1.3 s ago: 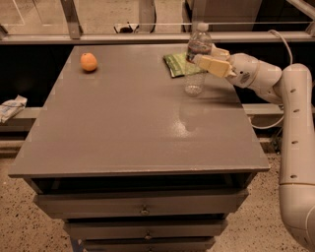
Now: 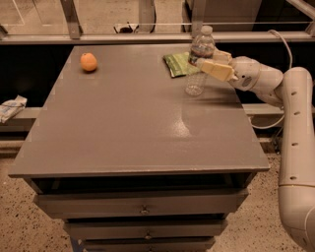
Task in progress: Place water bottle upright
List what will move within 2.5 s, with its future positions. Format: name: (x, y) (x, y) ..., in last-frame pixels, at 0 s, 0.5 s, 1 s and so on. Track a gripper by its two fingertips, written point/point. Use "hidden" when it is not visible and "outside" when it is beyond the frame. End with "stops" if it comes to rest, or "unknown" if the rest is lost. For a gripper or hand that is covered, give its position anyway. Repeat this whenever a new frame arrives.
white gripper with yellow fingers: (197, 63)/(206, 48) (202, 71)/(209, 48) (207, 78)/(212, 47) (212, 83)/(218, 46) (218, 81)/(230, 42) (220, 78)/(242, 41)

